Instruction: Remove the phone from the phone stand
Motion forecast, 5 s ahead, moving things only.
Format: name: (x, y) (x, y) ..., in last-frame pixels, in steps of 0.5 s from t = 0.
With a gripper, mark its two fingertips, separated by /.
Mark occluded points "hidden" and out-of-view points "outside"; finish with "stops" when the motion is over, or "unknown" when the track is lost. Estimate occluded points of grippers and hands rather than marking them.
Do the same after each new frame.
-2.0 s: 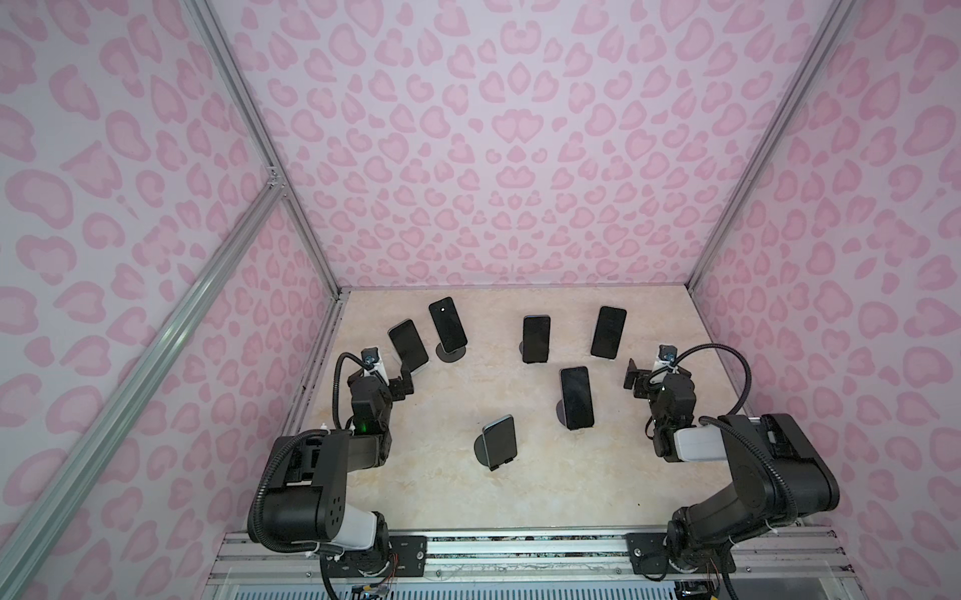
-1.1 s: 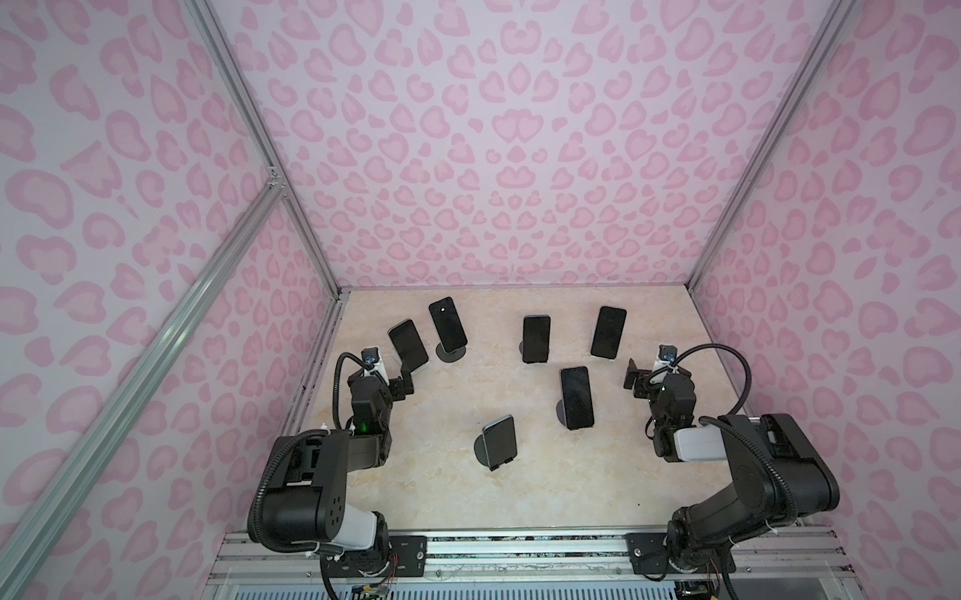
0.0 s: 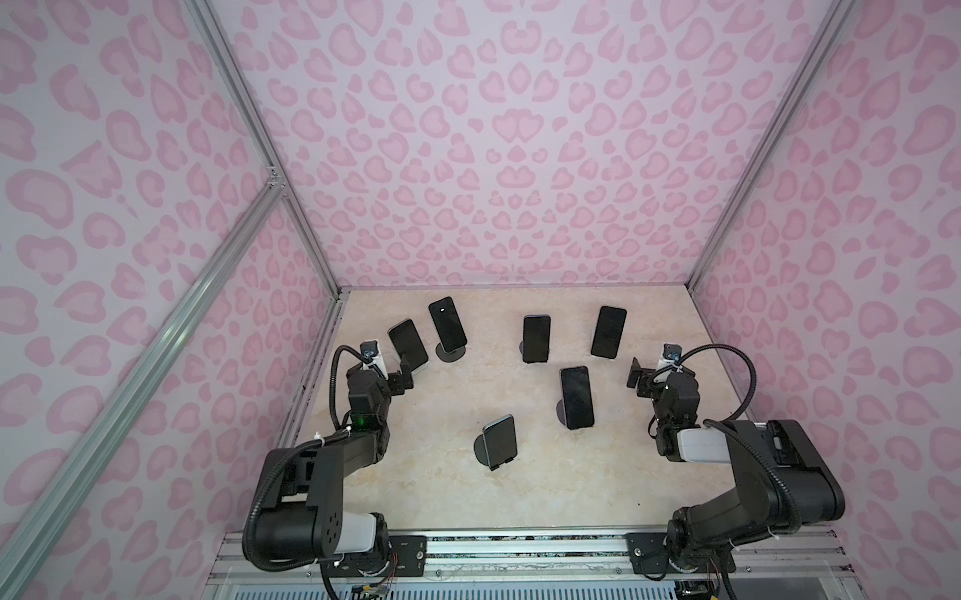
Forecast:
robot's left gripper: (368, 361)/(405, 357) (324, 330)/(367, 315) (359, 390)/(388, 368) (418, 397)/(443, 386) (429, 396)/(455, 389) (444, 397)/(470, 395) (449, 397)/(476, 394) (452, 396)/(478, 394) (451, 395)/(478, 394) (447, 395)/(475, 394) (440, 394)/(471, 394)
robot's right gripper: (635, 360)/(674, 364) (644, 294)/(688, 306) (610, 328)/(648, 335) (567, 386)/(605, 379) (559, 387)/(596, 379) (556, 386)/(593, 377) (555, 389)/(591, 381) (555, 389)/(590, 382) (557, 391)/(589, 384) stops

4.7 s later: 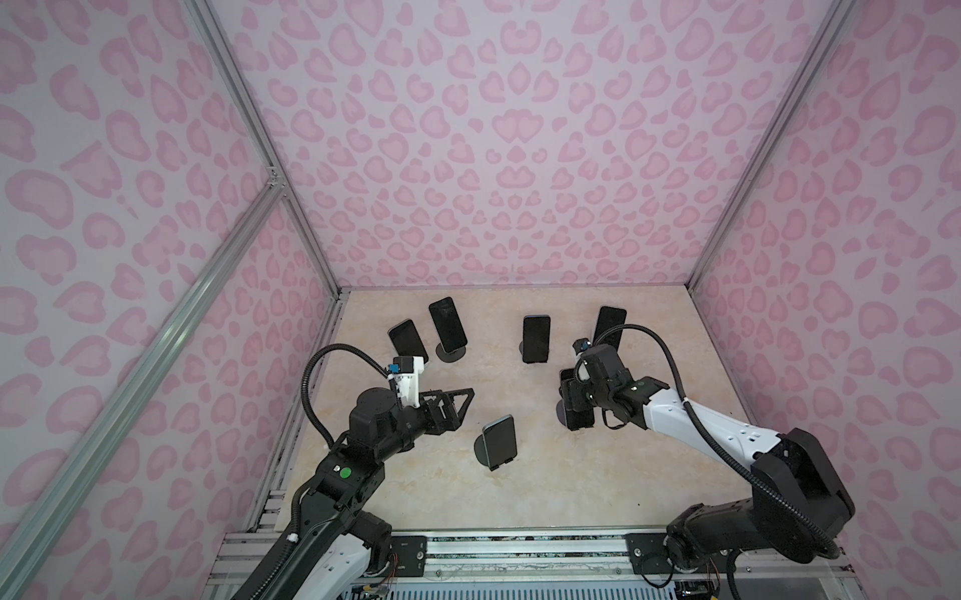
black phone: (577, 396) (578, 397) (580, 394) (579, 389) (563, 407) (549, 429) (543, 444) stops
robot's left gripper: (444, 393)/(473, 393) (439, 394)/(470, 394) (439, 394)/(469, 394) (431, 392)/(463, 390) (413, 394)/(446, 387) (410, 397)/(443, 390) (410, 398)/(443, 390) (410, 395)/(443, 387) stops
robot's right gripper: (561, 390)/(587, 384) (563, 390)/(589, 385) (564, 388)/(590, 382) (565, 381)/(592, 376) (543, 395)/(570, 389) (532, 418)/(560, 415) (529, 433)/(556, 431) (527, 442)/(554, 441) (526, 438)/(553, 438) (524, 436)/(553, 435) (525, 412)/(559, 410)

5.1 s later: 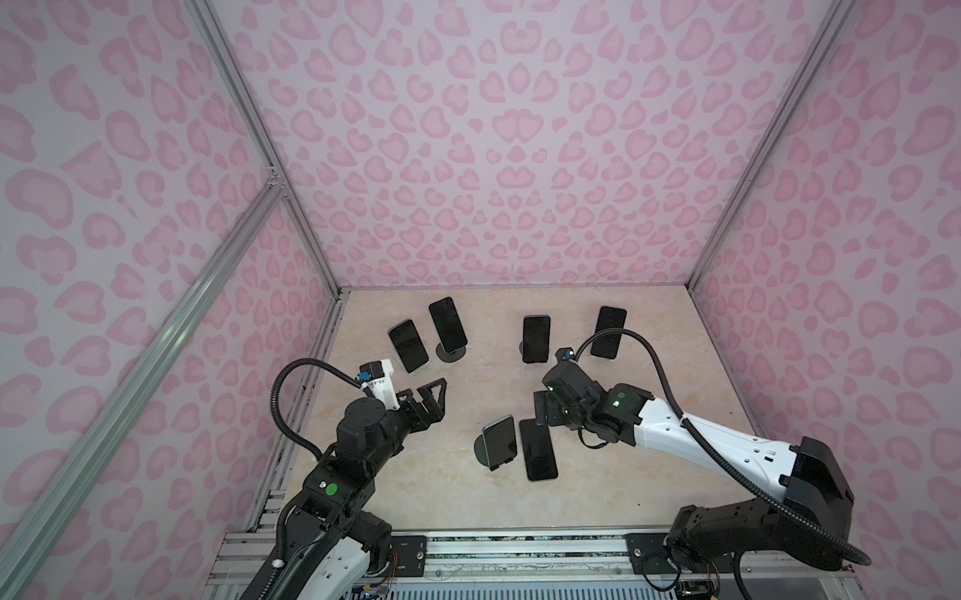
light grey phone stand: (574, 411) (574, 411) (572, 410) (580, 397) (606, 361) (664, 346) (686, 358) (688, 361) hidden hidden (691, 363)
robot's left gripper: (412, 391)/(445, 381) (433, 390)/(464, 384) (433, 390)/(464, 385) (433, 390)/(463, 384) (430, 387)/(461, 381) (429, 383)/(461, 377) (429, 375)/(460, 364) (417, 359)/(449, 339) (407, 363)/(438, 342) (398, 394)/(429, 374) (396, 410)/(425, 391)
robot's right gripper: (536, 402)/(573, 398) (561, 407)/(598, 399) (561, 409)/(586, 404) (571, 395)/(592, 392) (592, 354)/(614, 353) (677, 339)/(699, 349) (685, 345)/(705, 356) (685, 353)/(713, 370) (671, 312)/(702, 330) (599, 335)/(632, 337) (543, 406)/(577, 389)

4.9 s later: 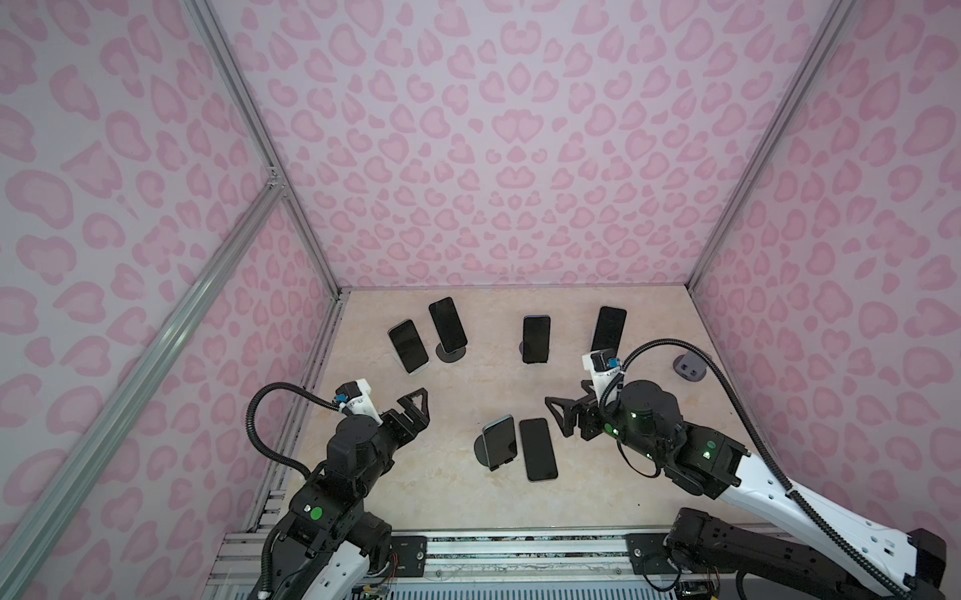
black phone with silver edge: (500, 441) (500, 441) (500, 441) (500, 441) (500, 441) (500, 441) (500, 441) (506, 435) (565, 408) (581, 421) (583, 434)
robot's left gripper: (396, 410)/(425, 390) (394, 420)/(422, 401) (395, 421)/(424, 402) (396, 421)/(425, 402) (395, 421)/(425, 402) (395, 421)/(426, 403) (394, 418)/(425, 401) (392, 411)/(424, 395) (412, 400)/(442, 387) (443, 401)/(467, 391) (454, 394)/(480, 388)
robot's right gripper: (547, 398)/(581, 383) (492, 442)/(527, 415) (484, 431)/(522, 409) (477, 434)/(514, 412) (478, 432)/(512, 414) (480, 431)/(507, 416) (481, 431)/(508, 416) (484, 420)/(512, 405) (544, 391)/(575, 382) (577, 402)/(607, 398) (567, 416)/(596, 412)

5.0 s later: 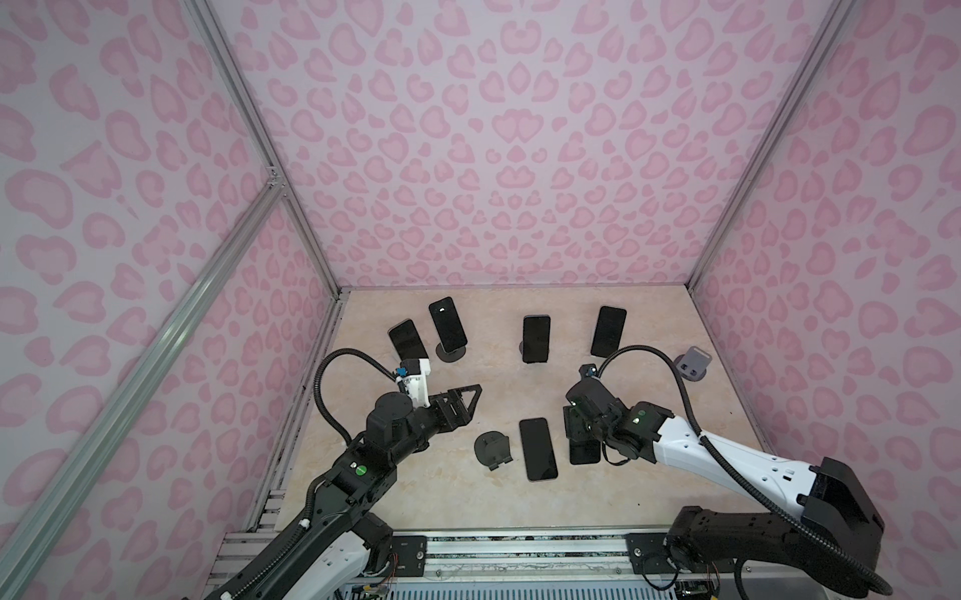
robot's left gripper: (454, 394)/(480, 388) (458, 397)/(484, 390) (458, 397)/(485, 391) (457, 398)/(483, 392) (457, 399)/(484, 393) (456, 400)/(483, 393) (455, 399)/(482, 392) (453, 400)/(480, 392) (453, 401)/(480, 393) (457, 406)/(485, 398) (451, 414)/(488, 406)
robot's right gripper: (567, 416)/(595, 413) (562, 422)/(591, 419) (558, 424)/(585, 423) (556, 426)/(583, 425) (556, 428)/(583, 428) (553, 423)/(578, 423) (552, 421)/(578, 422) (551, 421)/(578, 421) (551, 421)/(579, 421) (551, 426)/(581, 425) (554, 408)/(588, 404)

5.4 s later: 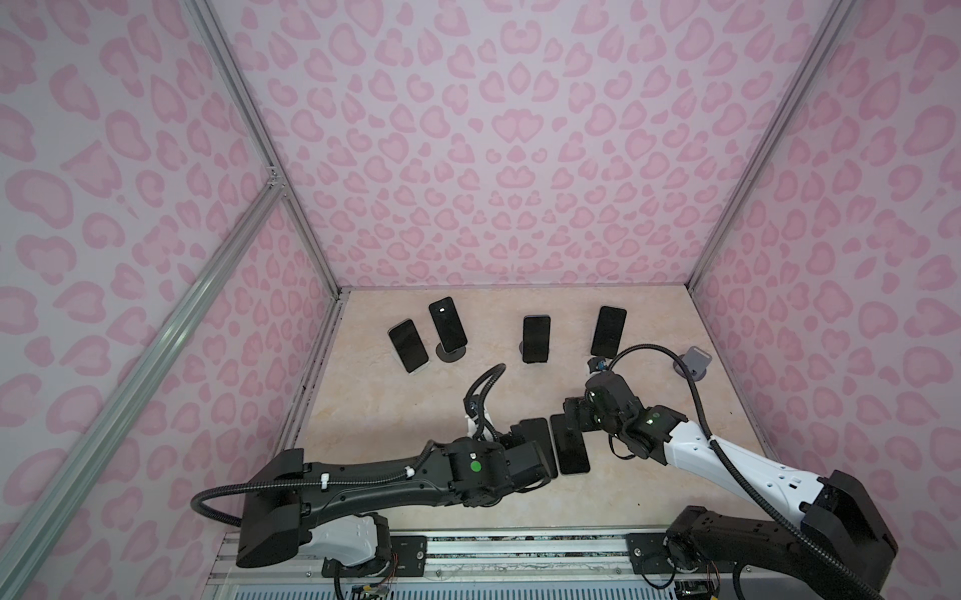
dark grey phone stand: hidden (493, 449) (492, 449) (487, 449) (479, 450) (447, 450) (391, 447) (351, 429) (344, 393) (344, 379) (344, 371)
robot's left gripper: (471, 440)/(514, 429) (480, 449)/(521, 439) (477, 446)/(516, 437) (483, 439)/(510, 434) (480, 439)/(503, 435) (464, 434)/(488, 431) (411, 412)/(434, 402) (362, 390)/(382, 374) (355, 362)/(375, 350) (357, 364)/(376, 351) (357, 376)/(374, 361)

